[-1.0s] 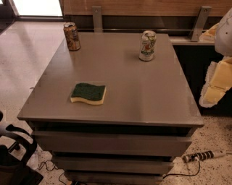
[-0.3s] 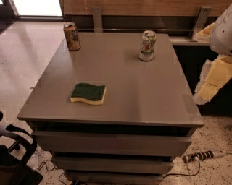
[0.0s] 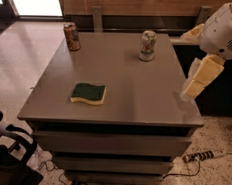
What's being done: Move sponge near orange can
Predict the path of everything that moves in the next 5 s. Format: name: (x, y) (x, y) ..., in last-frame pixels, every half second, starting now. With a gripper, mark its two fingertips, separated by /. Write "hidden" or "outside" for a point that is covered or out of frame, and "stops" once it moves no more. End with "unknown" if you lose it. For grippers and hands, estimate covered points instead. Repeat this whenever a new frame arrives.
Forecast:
robot gripper: (185, 97)/(182, 38) (157, 96)/(157, 40) (130, 96)/(136, 42) (105, 97)/(117, 42) (96, 97)/(110, 42) (94, 95)/(109, 46) (94, 97)/(108, 53) (92, 103)/(107, 61) (89, 108)/(104, 68) (86, 112)/(100, 73) (84, 110)/(97, 77)

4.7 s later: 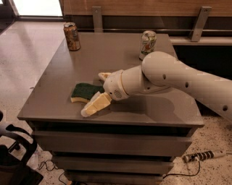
green and yellow sponge: (88, 94) (87, 94) (87, 94) (86, 93) (87, 90) (88, 83) (89, 70) (90, 56) (91, 51) stops
robot gripper: (84, 113)/(99, 75) (84, 109)/(96, 78) (83, 105)/(92, 82) (82, 100)/(89, 83) (83, 97)/(90, 80) (83, 89)/(91, 74) (83, 75)/(90, 62) (83, 60)/(90, 51) (84, 54)/(90, 46) (84, 52)/(91, 45) (84, 52)/(90, 45)

